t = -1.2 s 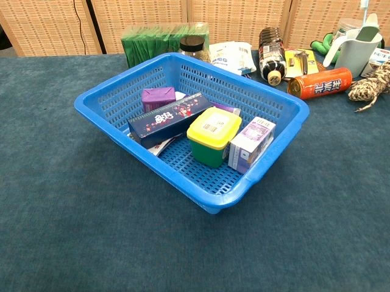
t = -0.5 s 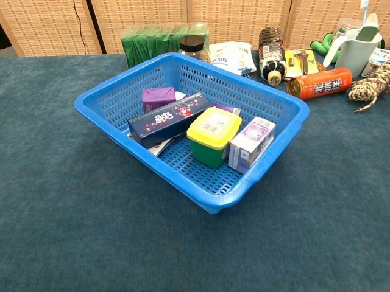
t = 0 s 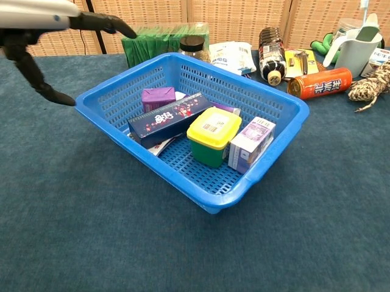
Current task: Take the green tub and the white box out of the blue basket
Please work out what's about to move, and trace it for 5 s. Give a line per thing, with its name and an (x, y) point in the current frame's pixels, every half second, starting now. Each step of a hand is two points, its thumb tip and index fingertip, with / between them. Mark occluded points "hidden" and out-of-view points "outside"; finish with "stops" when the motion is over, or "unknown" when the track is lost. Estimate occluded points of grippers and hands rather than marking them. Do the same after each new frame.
green tub with yellow lid: (214, 137) (214, 137) (214, 137) (221, 131) (209, 80) (133, 20) (43, 53) (40, 97) (42, 102) stops
five-fingered robot hand: (74, 103)/(135, 36) (163, 130)/(215, 74) (189, 155)/(237, 108) (208, 146)/(246, 108) (200, 96)/(234, 59) (128, 33)/(155, 0) (38, 68)/(62, 30) (36, 112)/(61, 75) (42, 95)/(70, 51) (102, 73)/(141, 20) (174, 99)/(220, 45)

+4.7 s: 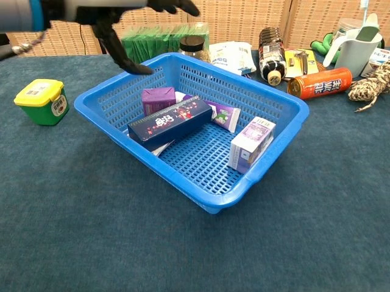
white and purple box: (252, 145) (252, 145) (252, 145) (253, 145) (251, 141) (247, 125) (185, 12) (72, 18) (71, 75) (85, 94) (86, 96)
five-fingered robot hand: (152, 72)/(198, 14) (194, 122)/(239, 73) (223, 156)/(266, 112) (232, 162)/(273, 119) (238, 156)/(274, 116) (236, 140)/(269, 100) (174, 23)/(204, 0) (65, 30)/(88, 0) (66, 83)/(82, 50) (79, 91)/(94, 58) (58, 67)/(74, 24)

